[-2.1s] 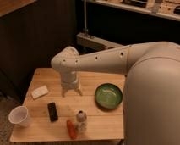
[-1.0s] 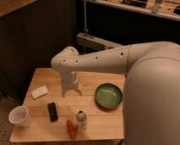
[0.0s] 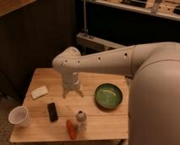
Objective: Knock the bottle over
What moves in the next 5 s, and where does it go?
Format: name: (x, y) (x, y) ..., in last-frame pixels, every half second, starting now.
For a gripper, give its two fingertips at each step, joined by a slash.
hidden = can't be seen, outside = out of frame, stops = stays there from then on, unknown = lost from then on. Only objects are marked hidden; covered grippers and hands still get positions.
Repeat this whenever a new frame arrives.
robot's right gripper: (64, 96)/(82, 95) (65, 97)/(83, 95) (65, 98)/(84, 96) (66, 100)/(85, 98) (67, 101)/(86, 100) (69, 104)/(88, 102) (71, 109)/(90, 108) (77, 118)/(84, 117) (74, 127)/(81, 126) (80, 132)/(87, 132) (84, 134)/(92, 134)

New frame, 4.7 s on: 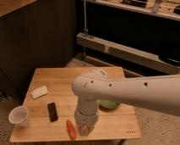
robot's right gripper: (81, 132)/(88, 132) (86, 133)/(93, 134) (91, 130)/(98, 131) (93, 128)/(100, 129) (89, 131)/(96, 132) (92, 129)/(100, 130) (94, 130)/(101, 131) (89, 133)/(97, 133) (96, 130)/(104, 131) (88, 132)/(95, 133) (95, 134)/(102, 135)

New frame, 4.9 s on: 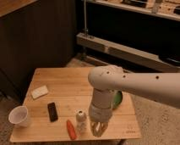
robot's right gripper: (94, 133)/(101, 134) (91, 131)/(98, 132) (88, 127)/(95, 128) (88, 125)/(94, 127) (86, 126)/(91, 128) (82, 128)/(88, 130) (82, 128)/(87, 130) (80, 126)/(85, 128) (76, 122)/(81, 123) (77, 115)/(82, 116) (78, 112)/(83, 114)

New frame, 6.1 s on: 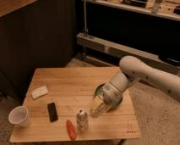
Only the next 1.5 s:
robot's right gripper: (90, 114)/(94, 116) (96, 120)/(100, 121) (95, 124)/(99, 125) (90, 128)/(94, 128)

